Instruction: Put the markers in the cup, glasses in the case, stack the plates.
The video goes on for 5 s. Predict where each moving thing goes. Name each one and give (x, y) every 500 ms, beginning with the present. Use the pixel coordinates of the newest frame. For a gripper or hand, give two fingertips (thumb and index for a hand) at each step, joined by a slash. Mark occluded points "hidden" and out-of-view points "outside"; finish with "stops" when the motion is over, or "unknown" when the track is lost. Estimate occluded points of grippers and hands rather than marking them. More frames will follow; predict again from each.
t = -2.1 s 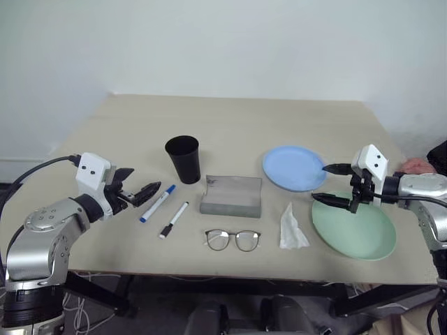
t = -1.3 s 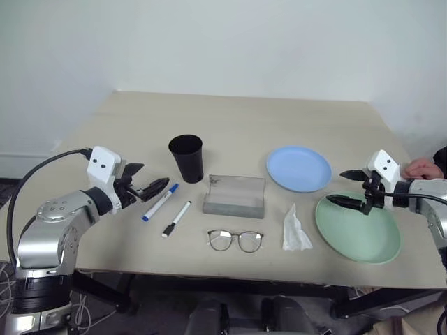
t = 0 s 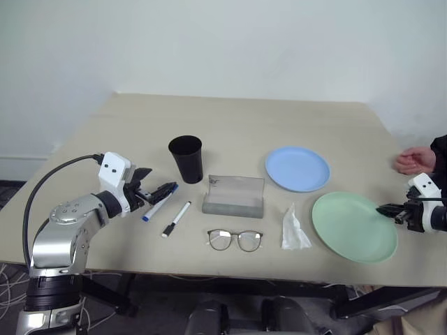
green plate: (355, 228) (349, 227) (343, 225) (339, 228) (341, 230) (342, 231) (342, 232) (337, 198) (302, 170) (294, 162) (298, 163)
right gripper: (378, 207)/(376, 209) (369, 201)/(367, 202) (362, 194)/(360, 195) (358, 197)/(356, 198) (362, 203)/(360, 204) (362, 205)/(360, 207) (363, 207)/(361, 209) (364, 180)/(362, 181) (333, 159)/(331, 160) (324, 154)/(323, 156) (326, 158)/(324, 163)
human hand: (401, 154)/(397, 160) (402, 156)/(397, 162) (402, 156)/(397, 162) (402, 156)/(397, 162) (403, 157)/(399, 162) (403, 157)/(399, 162) (403, 156)/(400, 162) (439, 161)/(440, 170) outside outside outside

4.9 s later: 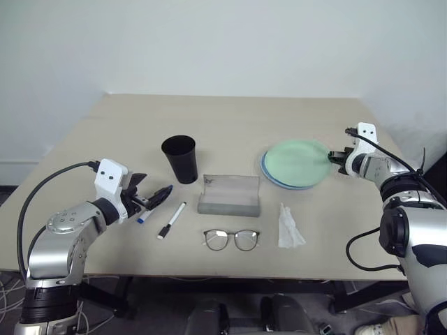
white tissue: (290, 229) (290, 229) (290, 229) (290, 227) (290, 204) (284, 141) (293, 159) (297, 163) (298, 163) stops
left gripper: (147, 174)/(172, 186) (147, 173)/(172, 185) (147, 171)/(172, 184) (147, 170)/(172, 184) (147, 170)/(172, 184) (149, 171)/(173, 184) (155, 172)/(179, 185) (197, 180)/(213, 201) (232, 195)/(239, 220) (233, 210)/(237, 228) (235, 225)/(235, 235)
right gripper: (329, 154)/(328, 157) (313, 175)/(309, 185) (297, 196)/(291, 212) (287, 209)/(281, 225) (284, 197)/(282, 199) (281, 132)/(280, 134) (292, 143)/(290, 146) (290, 143)/(281, 161) (277, 163)/(275, 184) (277, 165)/(274, 187) (277, 167)/(273, 189)

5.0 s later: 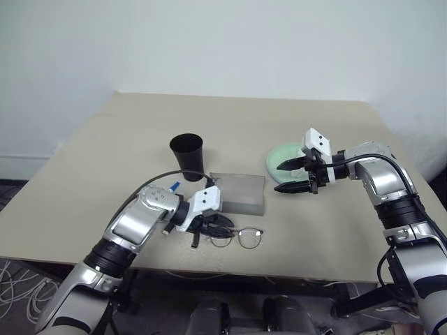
eyeglasses: (235, 240) (236, 239) (237, 238) (239, 228) (236, 214) (234, 199) (233, 195) stops
left gripper: (235, 225)/(235, 235) (237, 226)/(237, 235) (238, 227)/(239, 233) (239, 218)/(240, 222) (237, 204)/(238, 207) (235, 190)/(236, 193) (235, 183)/(235, 186) (232, 191)/(233, 194) (230, 202)/(230, 204) (230, 201)/(230, 204) (234, 195)/(234, 198)

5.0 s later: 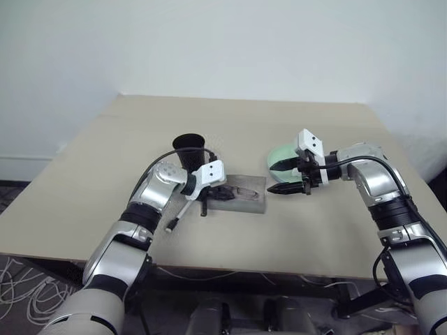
grey glasses case: (235, 196) (235, 196) (235, 196) (235, 196) (235, 196) (235, 196) (236, 197) (236, 205) stops
left gripper: (234, 195)/(234, 198) (231, 197)/(231, 200) (239, 160)/(240, 163) (232, 164)/(233, 167) (239, 185)/(239, 188) (231, 158)/(233, 161) (232, 170)/(233, 172) (237, 193)/(237, 195) (235, 193)/(236, 196) (234, 206)/(235, 209) (233, 200)/(234, 202)

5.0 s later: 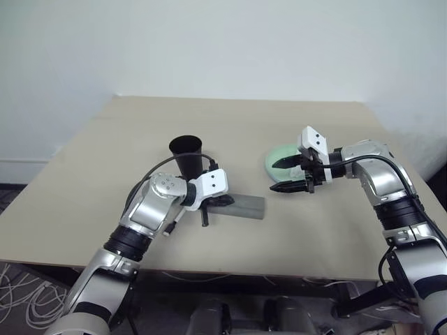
black-capped marker: (177, 219) (177, 219) (177, 219) (177, 219) (177, 219) (177, 219) (177, 219) (177, 219) (177, 220) (205, 175) (190, 114)
left gripper: (233, 200)/(234, 202) (232, 201)/(232, 204) (222, 196)/(222, 198) (196, 186)/(197, 188) (166, 185)/(181, 195) (168, 190)/(188, 199) (175, 198)/(193, 208) (179, 203)/(193, 212) (185, 208)/(189, 211) (212, 163)/(214, 165) (189, 100)/(193, 101)
right gripper: (272, 165)/(270, 188) (271, 165)/(269, 187) (271, 165)/(268, 188) (269, 167)/(267, 189) (264, 169)/(263, 192) (262, 169)/(262, 192) (261, 170)/(261, 193) (261, 170)/(260, 192) (261, 169)/(260, 192) (261, 169)/(260, 191) (258, 166)/(257, 189)

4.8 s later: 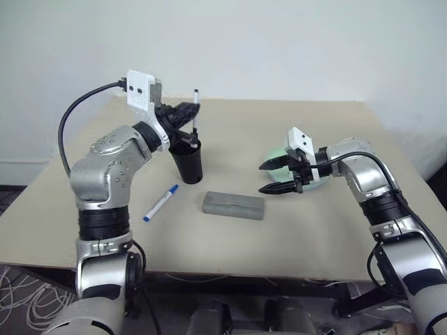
black-capped marker: (196, 119) (182, 107) (187, 116) (190, 145) (190, 159) stops
blue-capped marker: (161, 202) (161, 202) (161, 202) (161, 202) (161, 202) (161, 202) (161, 202) (161, 202) (153, 202) (143, 202) (157, 148)
left gripper: (196, 104)/(200, 105) (178, 94)/(183, 94) (184, 102)/(189, 102) (184, 110)/(191, 111) (180, 112)/(199, 121) (162, 140)/(185, 153) (156, 177)/(177, 188) (157, 184)/(176, 196) (154, 186)/(167, 196) (151, 190)/(156, 194) (162, 135)/(166, 138)
right gripper: (258, 167)/(258, 191) (258, 165)/(257, 187) (269, 119)/(266, 137) (282, 107)/(276, 122) (287, 106)/(281, 120) (288, 107)/(281, 121) (286, 109)/(279, 122) (286, 109)/(278, 122) stops

